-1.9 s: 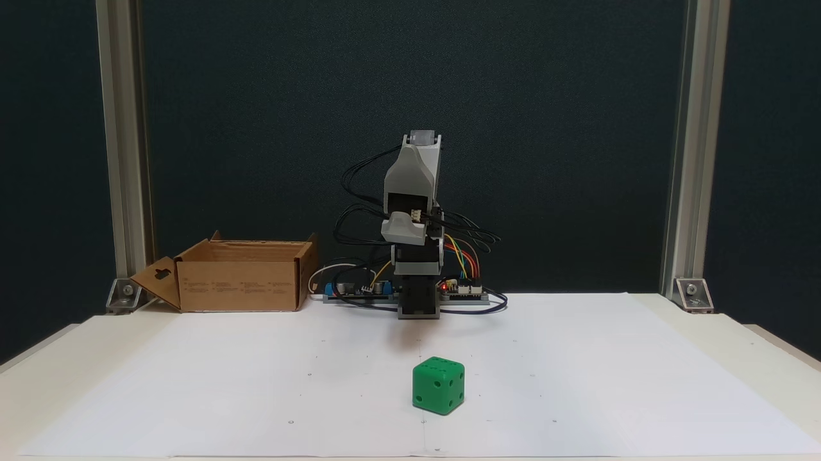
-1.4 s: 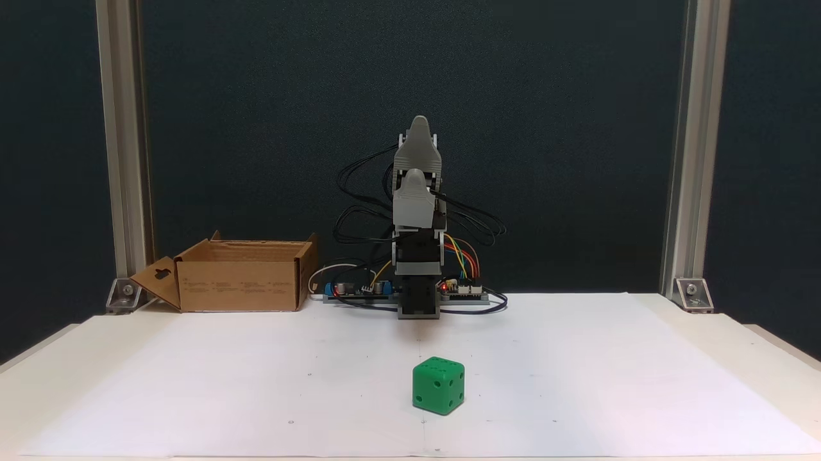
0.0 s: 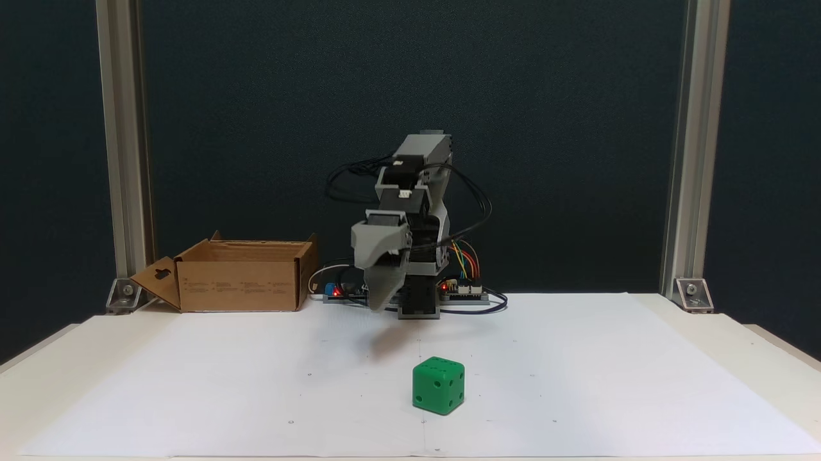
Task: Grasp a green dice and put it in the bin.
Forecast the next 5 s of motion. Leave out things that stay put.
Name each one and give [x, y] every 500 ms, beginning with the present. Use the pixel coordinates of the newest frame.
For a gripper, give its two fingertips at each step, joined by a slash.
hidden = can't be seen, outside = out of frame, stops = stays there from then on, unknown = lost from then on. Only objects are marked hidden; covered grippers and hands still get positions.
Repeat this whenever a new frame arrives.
gripper: [364, 254]/[376, 288] [362, 246]/[377, 274] [373, 191]/[388, 226] [381, 197]/[395, 219] [396, 222]/[418, 227] [421, 215]/[447, 221] [420, 240]/[448, 241] [438, 237]/[463, 241] [438, 246]/[465, 252] [444, 267]/[467, 270] [448, 261]/[472, 264]

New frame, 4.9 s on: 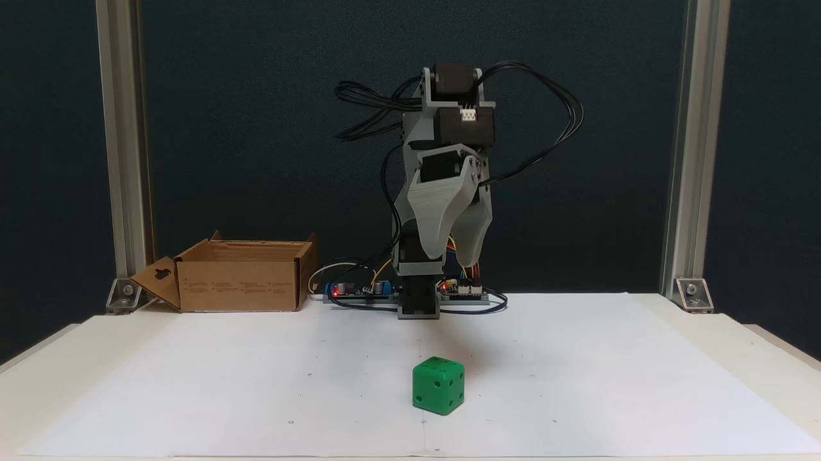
gripper: [449, 257]/[473, 262] [439, 270]/[464, 270] [427, 277]/[454, 275] [427, 280]/[455, 278] [432, 284]/[461, 281] [429, 298]/[459, 290] [426, 320]/[455, 306] [429, 337]/[459, 323] [429, 341]/[459, 327] [430, 363]/[460, 346] [428, 389]/[458, 367]

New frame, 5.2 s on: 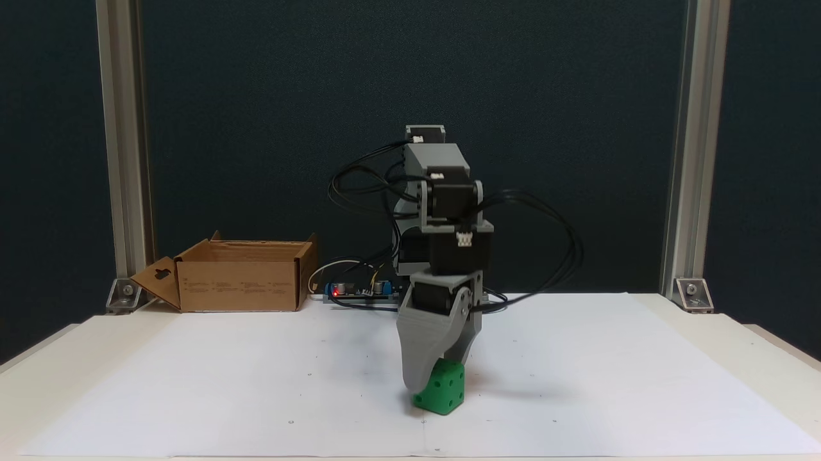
green dice: [439, 385] [439, 385] [442, 384] [390, 313] [319, 216] [254, 185] [240, 172] [242, 191] hidden hidden hidden
gripper: [428, 401]/[458, 378] [424, 414]/[454, 391] [437, 409]/[453, 397] [409, 333]/[431, 332] [286, 214]/[317, 222] [199, 174]/[223, 185] [230, 172]/[247, 181] [232, 194]/[248, 202] [224, 209]/[259, 218] [191, 164]/[227, 187] [170, 6]/[201, 75]

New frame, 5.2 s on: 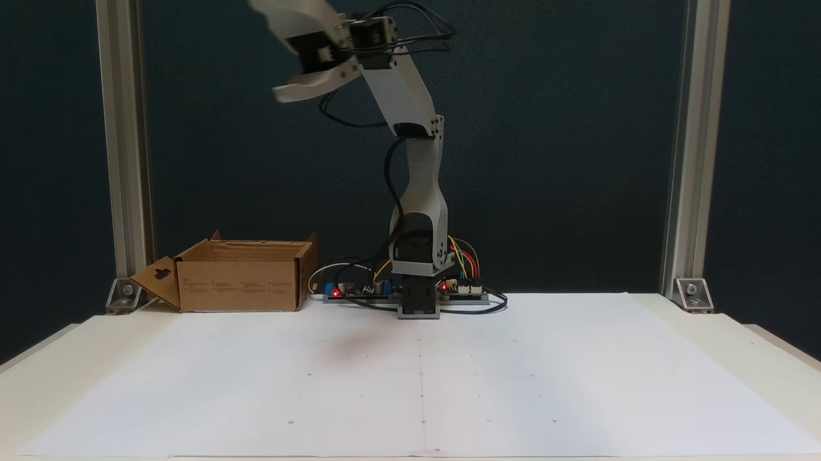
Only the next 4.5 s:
gripper: outside/[289, 46] outside/[432, 34] [433, 41]/[431, 116] [433, 131]/[428, 192] [432, 173]/[428, 231] [428, 185]/[425, 243] [428, 180]/[425, 238] [427, 142]/[424, 195] stops

